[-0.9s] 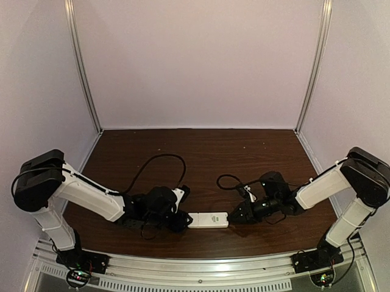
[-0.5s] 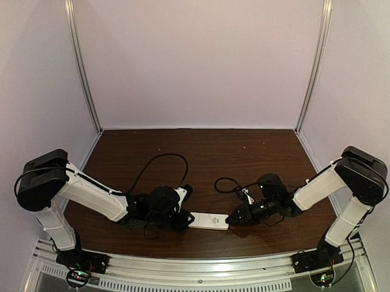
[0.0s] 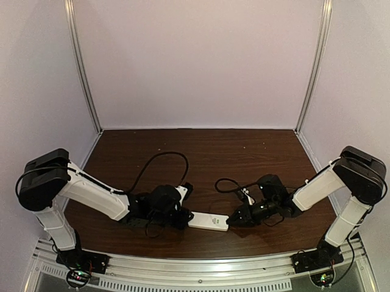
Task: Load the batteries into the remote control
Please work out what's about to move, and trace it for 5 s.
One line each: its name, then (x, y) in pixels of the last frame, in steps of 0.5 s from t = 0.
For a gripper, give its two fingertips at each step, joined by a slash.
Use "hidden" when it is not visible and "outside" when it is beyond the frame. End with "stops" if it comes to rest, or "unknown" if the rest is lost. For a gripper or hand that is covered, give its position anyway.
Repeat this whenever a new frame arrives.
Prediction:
white remote control: (208, 221) (209, 221) (209, 221) (209, 221) (210, 219) (214, 198) (215, 176) (212, 171) (212, 171) (211, 173) (214, 177)
left gripper: (194, 217)/(193, 215) (204, 226)/(196, 218) (213, 227)/(203, 216) (208, 230)/(206, 214) (211, 227)/(209, 212) (215, 207)/(212, 190) (216, 188)/(217, 166) (211, 183)/(214, 162) (211, 183)/(214, 162) (202, 179)/(202, 158) (179, 158)/(166, 138)
right gripper: (226, 223)/(227, 221) (226, 217)/(227, 215) (241, 184)/(242, 182) (256, 169)/(256, 167) (260, 169)/(261, 165) (261, 169)/(266, 159) (254, 170)/(250, 148) (229, 180)/(231, 148) (213, 180)/(218, 154) (211, 176)/(216, 156) (207, 174)/(218, 162)

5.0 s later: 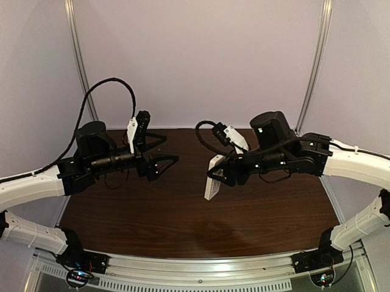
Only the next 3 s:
white remote control: (214, 177) (217, 201) (218, 210) stops
left gripper: (179, 158)/(166, 138) (169, 162)/(165, 156) (165, 169)/(163, 167) (160, 170)/(158, 169) (160, 159)/(158, 157) (146, 126)/(145, 124) (149, 154)/(147, 152)
right gripper: (207, 174)/(218, 162) (207, 197)/(219, 190) (206, 206)/(217, 199) (206, 210)/(217, 201) (199, 196)/(210, 192) (231, 137)/(234, 135) (250, 156)/(251, 154)

